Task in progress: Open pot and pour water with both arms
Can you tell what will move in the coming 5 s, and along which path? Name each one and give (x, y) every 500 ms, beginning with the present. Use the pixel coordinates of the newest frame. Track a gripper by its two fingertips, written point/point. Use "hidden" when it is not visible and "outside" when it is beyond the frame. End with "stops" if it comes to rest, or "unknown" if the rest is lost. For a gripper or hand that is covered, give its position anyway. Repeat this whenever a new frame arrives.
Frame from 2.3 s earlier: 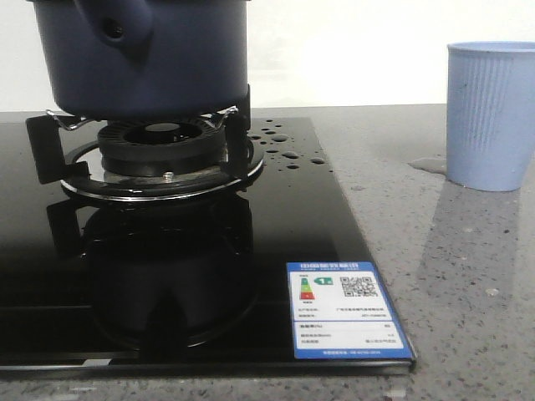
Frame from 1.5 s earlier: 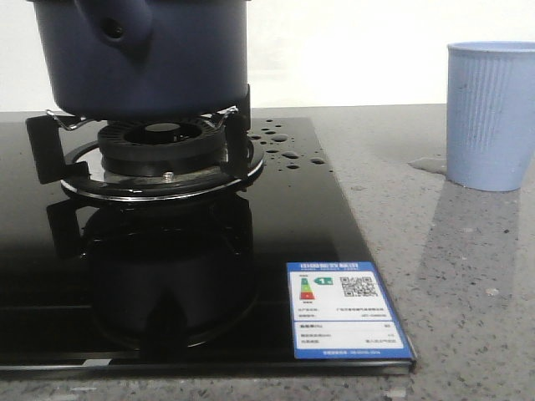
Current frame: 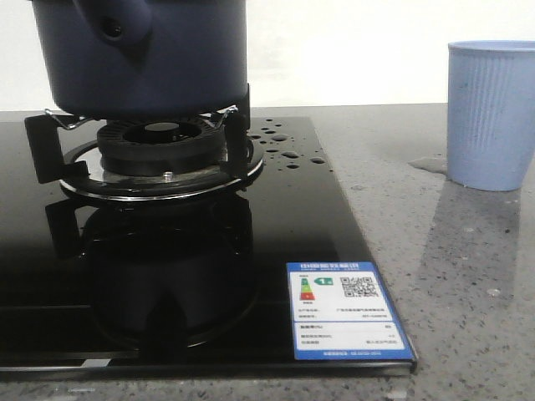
right black gripper: outside outside outside outside outside outside (471, 3)/(506, 0) (478, 4)/(527, 0) (510, 28)/(531, 26) (513, 58)/(533, 56) (468, 91)/(516, 84)

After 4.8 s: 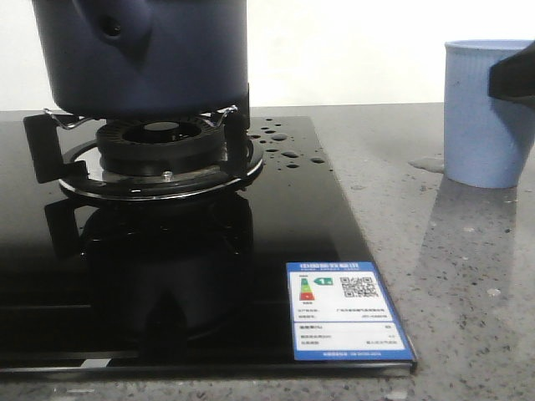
light blue ribbed cup: (490, 113) (480, 111) (480, 111) (444, 45) hidden hidden hidden hidden hidden hidden hidden
right black gripper: (491, 82)/(532, 77) (434, 104)/(493, 94) (420, 115)/(478, 102) outside outside outside outside outside outside outside outside

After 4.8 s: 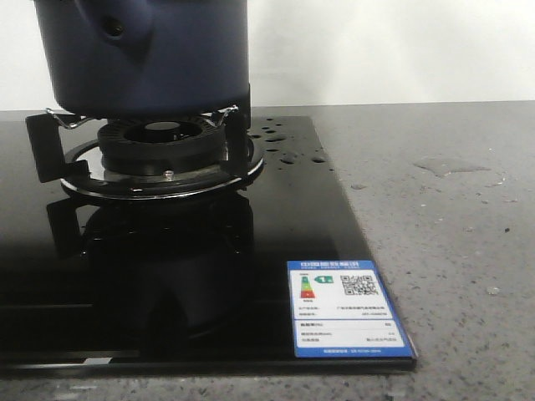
light blue ribbed cup: hidden hidden (532, 94) (528, 124) stops
right black gripper: outside (522, 32)/(533, 25) (496, 117)/(532, 104) (504, 46)/(533, 46) outside outside outside outside outside outside outside

